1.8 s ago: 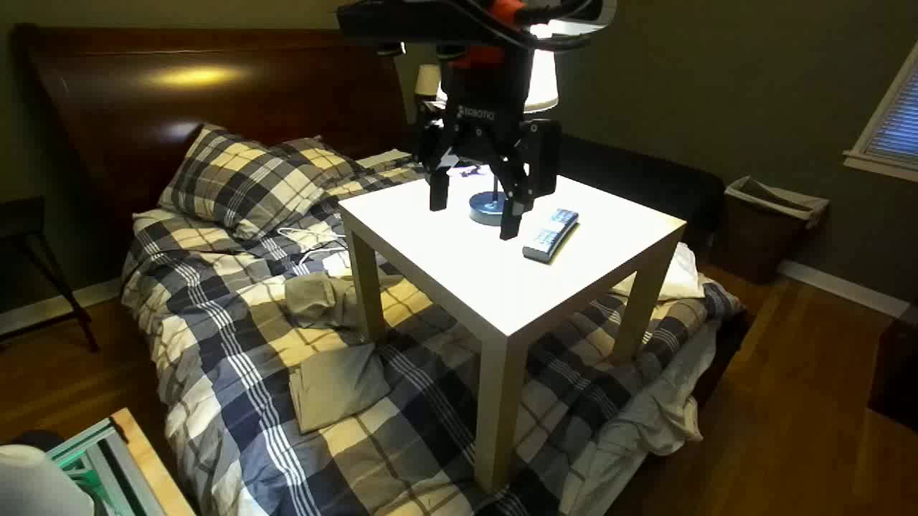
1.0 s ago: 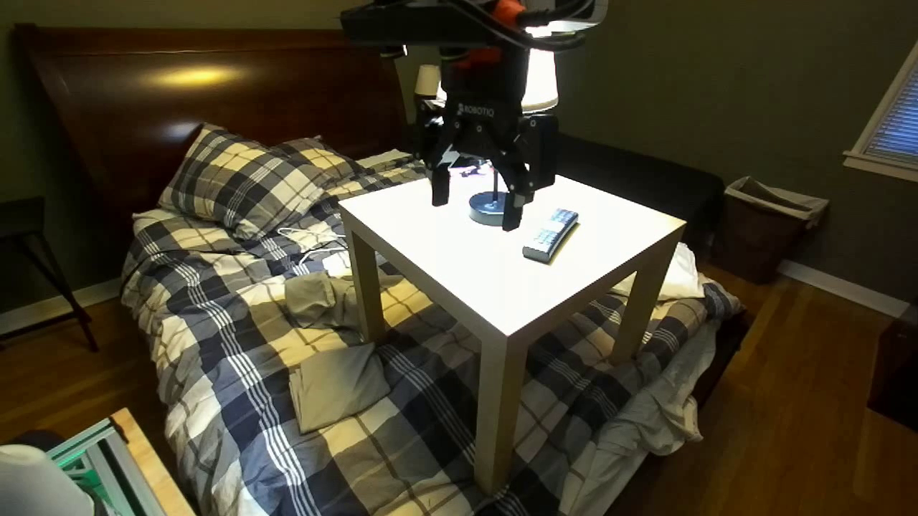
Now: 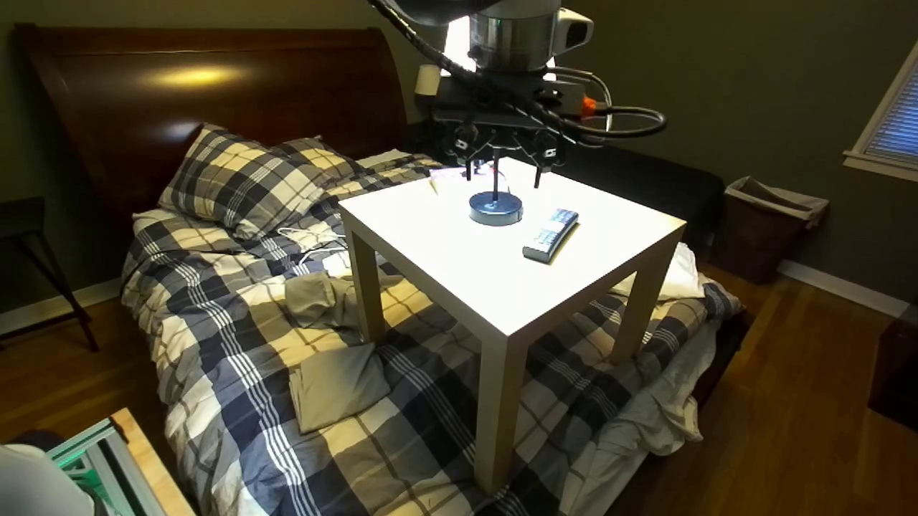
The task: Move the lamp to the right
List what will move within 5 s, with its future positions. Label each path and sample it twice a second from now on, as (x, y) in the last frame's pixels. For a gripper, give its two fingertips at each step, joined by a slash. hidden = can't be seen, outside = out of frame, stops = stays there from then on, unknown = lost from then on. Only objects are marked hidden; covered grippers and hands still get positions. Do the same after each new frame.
gripper: (535, 186)/(473, 181) (525, 175)/(470, 174) (521, 175)/(467, 173) (513, 176)/(463, 175) (516, 174)/(468, 175) (523, 166)/(478, 167) (519, 158)/(475, 159) (509, 157)/(475, 157) (501, 157)/(485, 158) (497, 157)/(491, 158) (502, 151)/(496, 152)

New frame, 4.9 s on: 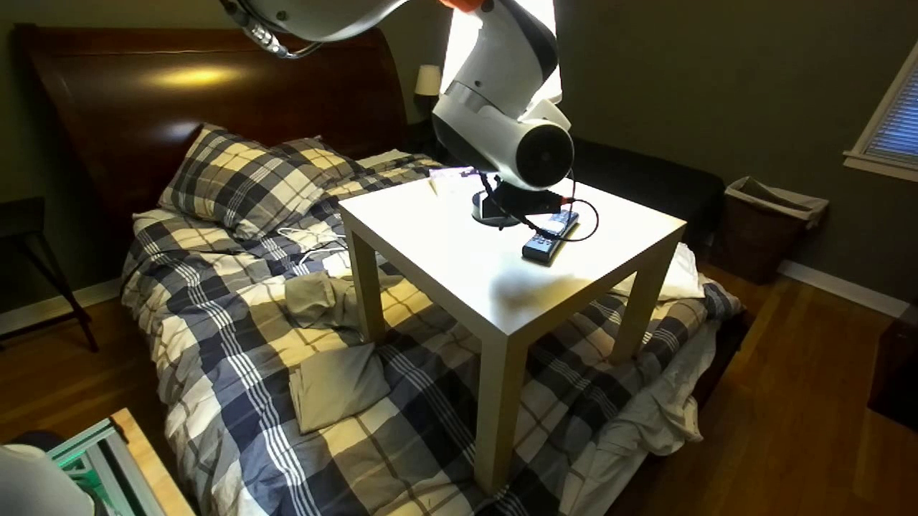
table lamp with white shade: (501, 102) (517, 85) (540, 73) (578, 73) (607, 78) (623, 87) (627, 99) (625, 103) stops
gripper: (501, 154)/(494, 154) (512, 130)/(506, 130) (541, 116)/(534, 117) (575, 117)/(569, 117) (603, 121)/(596, 122) (621, 136)/(614, 136) (621, 147)/(614, 148) (620, 154)/(613, 154) (620, 158)/(613, 158) (618, 160)/(611, 160) (628, 156)/(602, 156)

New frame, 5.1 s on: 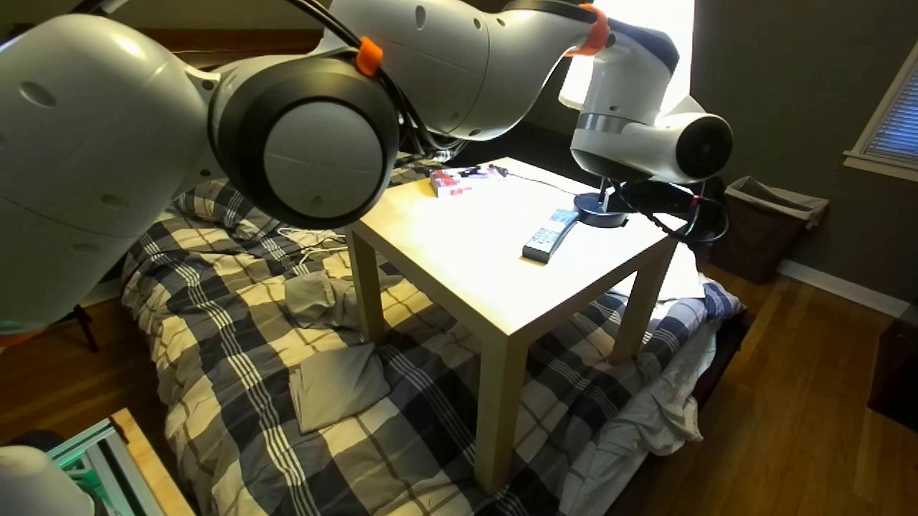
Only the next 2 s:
gripper: (633, 155)/(600, 155) (640, 152)/(596, 153) (635, 158)/(591, 156) (626, 165)/(580, 160) (590, 143)/(541, 137)

